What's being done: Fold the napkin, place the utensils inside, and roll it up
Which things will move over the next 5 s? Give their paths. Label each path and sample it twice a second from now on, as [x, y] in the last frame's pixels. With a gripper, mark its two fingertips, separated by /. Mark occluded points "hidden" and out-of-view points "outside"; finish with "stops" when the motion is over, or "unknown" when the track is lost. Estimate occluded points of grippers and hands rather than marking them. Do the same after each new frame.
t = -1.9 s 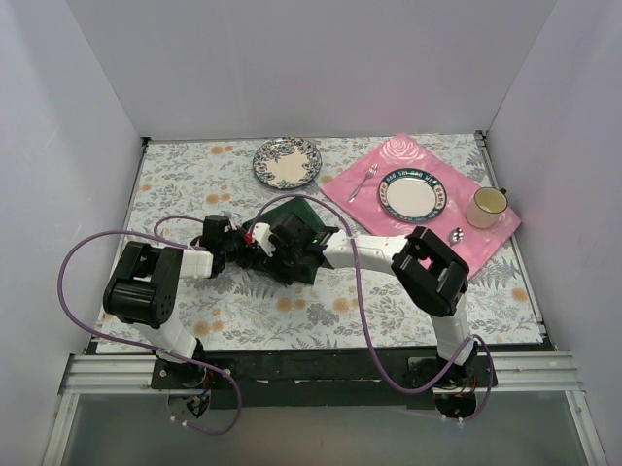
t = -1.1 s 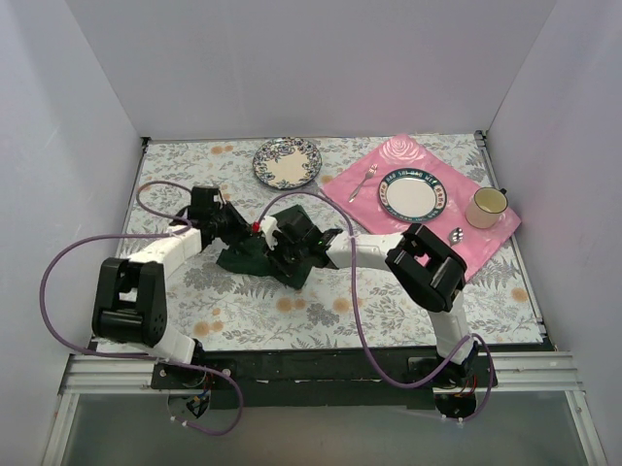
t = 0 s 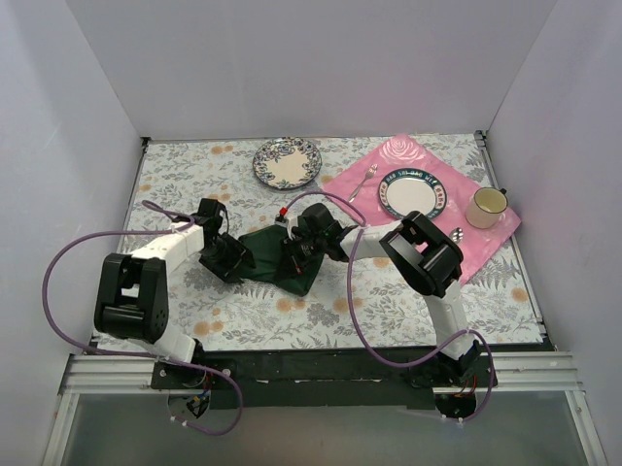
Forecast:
dark green napkin: [278, 256] [282, 257] [287, 258] [288, 258] [288, 258] [289, 257] [286, 258] [289, 259] [293, 260] stops
robot's left gripper: [242, 281]/[254, 266] [247, 277]/[254, 270] [252, 270]/[254, 268] [252, 270]/[254, 269] [252, 270]/[254, 269] [242, 271]/[256, 258] [238, 261]/[256, 245] [262, 265]/[264, 263] [269, 261]/[270, 259] stops
robot's right gripper: [275, 278]/[275, 278] [275, 279]/[275, 279] [272, 284]/[278, 274] [266, 281]/[276, 264] [264, 284]/[273, 270] [268, 275]/[268, 275] [271, 275]/[271, 275] [275, 278]/[275, 278] [275, 278]/[275, 278] [278, 277]/[282, 276] [285, 274]/[299, 260]

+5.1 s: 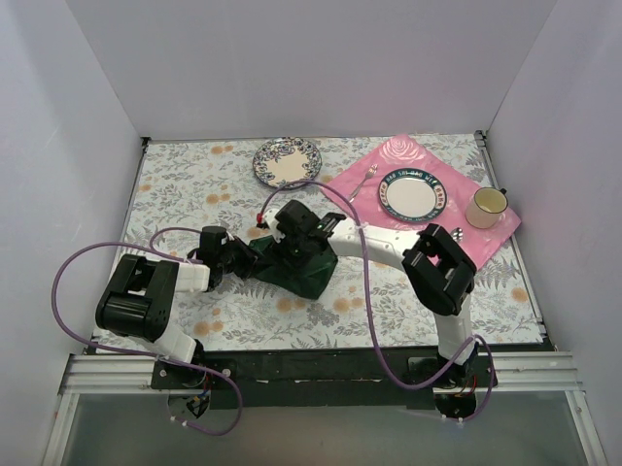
robot's left gripper: [269, 262]/[271, 261] [270, 263]/[271, 262] [268, 264]/[269, 263] [248, 234]/[258, 225] [243, 264]/[259, 246] [249, 280]/[259, 270] [269, 263]/[270, 261] [277, 264]/[278, 263] stops
robot's right gripper: [282, 275]/[296, 259] [274, 284]/[286, 264] [278, 279]/[278, 279] [284, 278]/[284, 278] [280, 283]/[280, 283] [277, 279]/[277, 279] [277, 279]/[277, 279] [277, 279]/[277, 279] [276, 277]/[280, 276] [282, 274]/[295, 259] [280, 284]/[290, 266]

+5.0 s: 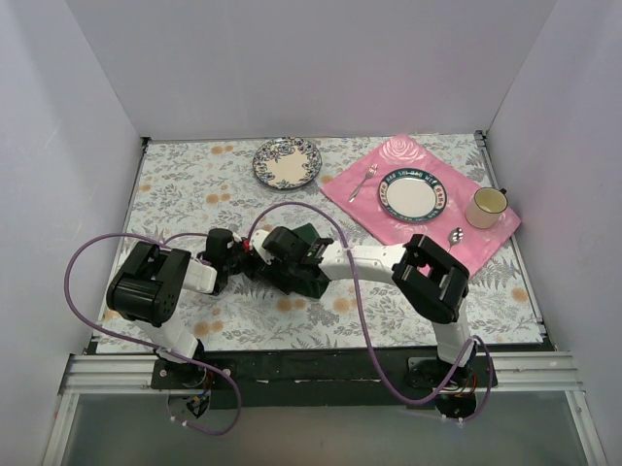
dark green napkin: [294, 262] [293, 263] [291, 265] [292, 266] [293, 269] [294, 270] [294, 270] [293, 271] [292, 271] [291, 269] [283, 269]
robot's left gripper: [282, 262]/[282, 260] [272, 253]/[274, 250] [241, 245]/[253, 229] [254, 279]/[269, 263] [263, 269]/[266, 266] [262, 270]/[266, 266] [262, 270]/[266, 266] [262, 271]/[266, 268] [261, 274]/[265, 271] [252, 279]/[265, 267] [232, 266]/[255, 245]
robot's right gripper: [280, 284]/[290, 266] [284, 277]/[284, 277] [280, 275]/[280, 275] [275, 279]/[275, 279] [276, 279]/[277, 279] [297, 291]/[303, 285] [319, 303]/[326, 296] [273, 284]/[287, 265] [270, 287]/[280, 272] [272, 280]/[274, 278] [269, 279]/[271, 277]

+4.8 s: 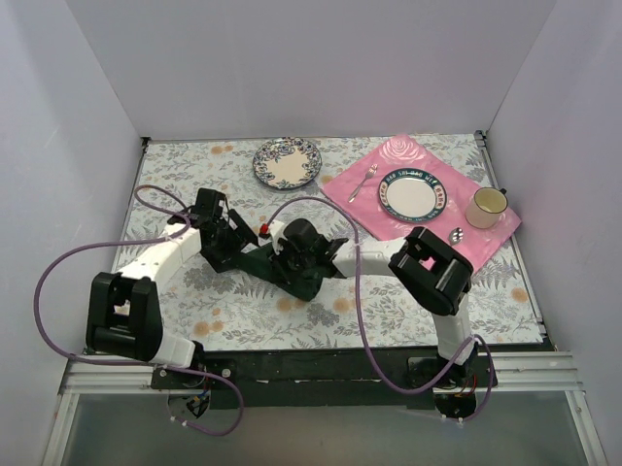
robot's left gripper: [235, 266]/[258, 245] [237, 286]/[260, 264] [245, 283]/[263, 264] [251, 276]/[255, 273] [251, 275]/[254, 272] [251, 276]/[255, 272] [240, 278]/[252, 266] [228, 266]/[245, 247] [242, 278]/[264, 257] [242, 267]/[251, 259] [227, 264]/[249, 248]
robot's right gripper: [272, 278]/[274, 277] [268, 282]/[269, 282] [269, 284]/[270, 284] [273, 283]/[277, 280] [272, 292]/[284, 271] [272, 287]/[278, 273] [271, 280]/[272, 278] [268, 279]/[270, 278] [271, 283]/[272, 283] stops

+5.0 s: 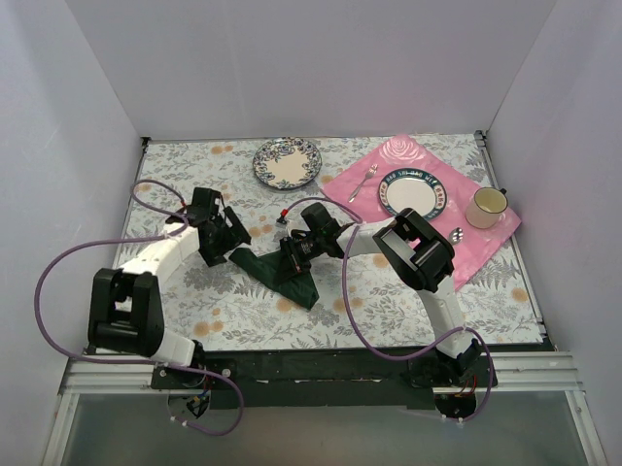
robot's left gripper: [226, 259]/[249, 243] [265, 261]/[267, 260] [270, 272]/[271, 270] [257, 269]/[267, 256] [251, 280]/[270, 260] [260, 275]/[265, 270] [262, 275]/[266, 270] [262, 275]/[267, 270] [259, 276]/[268, 267] [240, 271]/[265, 252] [249, 274]/[273, 255]
robot's right gripper: [274, 283]/[275, 283] [274, 283]/[275, 283] [275, 283]/[276, 283] [275, 282]/[276, 282] [275, 282]/[276, 282] [275, 282]/[276, 281] [276, 280]/[292, 265] [274, 293]/[287, 271] [276, 287]/[279, 281] [273, 282]/[276, 279] [270, 282]/[272, 281]

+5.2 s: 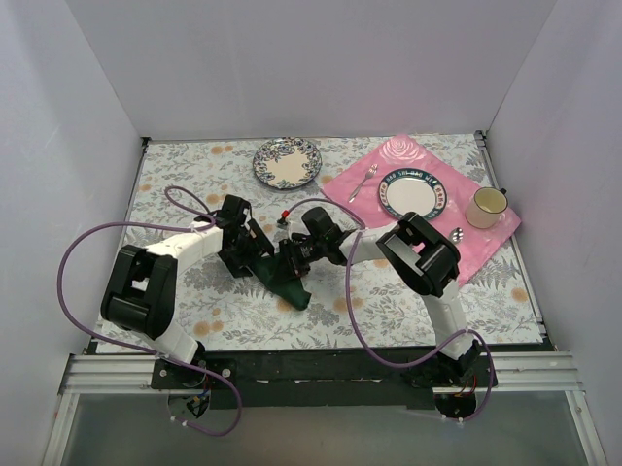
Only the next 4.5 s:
robot's left gripper: [250, 273]/[272, 256] [251, 268]/[259, 263] [251, 268]/[258, 263] [253, 267]/[261, 262] [253, 267]/[261, 262] [253, 267]/[260, 262] [236, 266]/[256, 250] [248, 272]/[270, 255] [256, 271]/[273, 258] [258, 268]/[273, 257]
robot's right gripper: [271, 283]/[273, 283] [279, 284]/[286, 281] [289, 293]/[300, 284] [266, 283]/[282, 259] [267, 296]/[278, 272] [275, 282]/[281, 269] [276, 275]/[277, 273] [275, 275]/[276, 274] [276, 279]/[278, 278] [281, 279]/[290, 273]

